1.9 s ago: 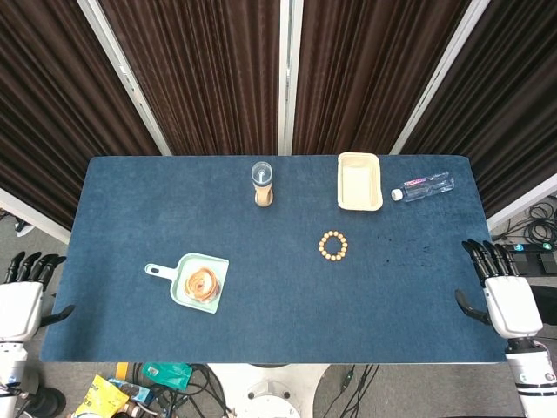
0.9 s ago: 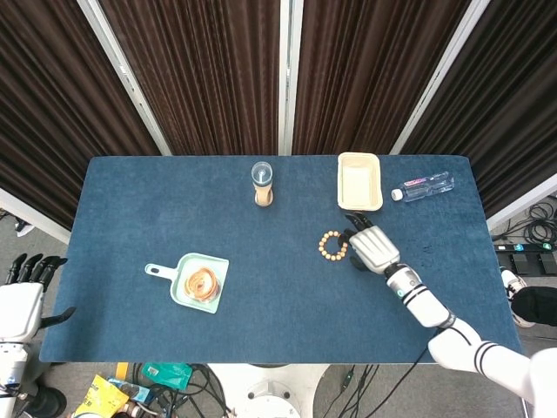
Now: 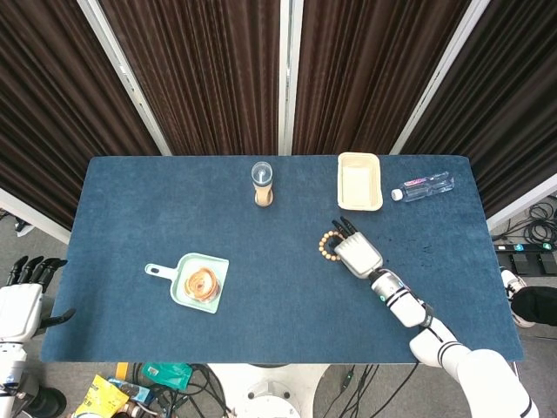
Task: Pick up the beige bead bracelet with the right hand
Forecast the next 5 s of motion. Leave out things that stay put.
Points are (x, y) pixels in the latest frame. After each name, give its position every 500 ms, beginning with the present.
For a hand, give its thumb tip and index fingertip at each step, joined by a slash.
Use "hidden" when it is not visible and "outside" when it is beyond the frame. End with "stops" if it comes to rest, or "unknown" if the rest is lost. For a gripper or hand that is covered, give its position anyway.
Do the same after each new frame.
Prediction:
beige bead bracelet: (332, 246) (338, 252) (340, 254) (348, 255) (349, 259) (344, 259) (344, 257) (343, 256) (341, 254) (338, 253) (338, 250)
left robot hand: (75, 310)/(67, 260) (76, 311)/(69, 262) (79, 312)/(72, 263) (82, 312)/(76, 263) (83, 312)/(77, 264) stops
right robot hand: (333, 252)/(330, 244) (339, 257)/(336, 249) (343, 256)/(339, 250) (344, 258)/(336, 254) (339, 271)/(331, 258) (337, 276)/(327, 259) (338, 273)/(328, 257) (340, 271)/(332, 255) (339, 270)/(332, 254) (337, 268)/(330, 252) (334, 268)/(328, 253)

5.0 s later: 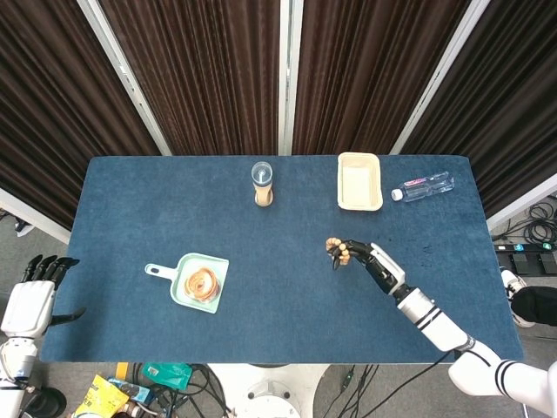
beige bead bracelet: (338, 250) (343, 250) (346, 244) (352, 234) (354, 238) (355, 237) (356, 240) stops
right robot hand: (334, 268)/(328, 253) (342, 269)/(330, 254) (344, 257)/(332, 249) (347, 244)/(336, 237) (348, 257)/(339, 238) (351, 257)/(340, 239) stops

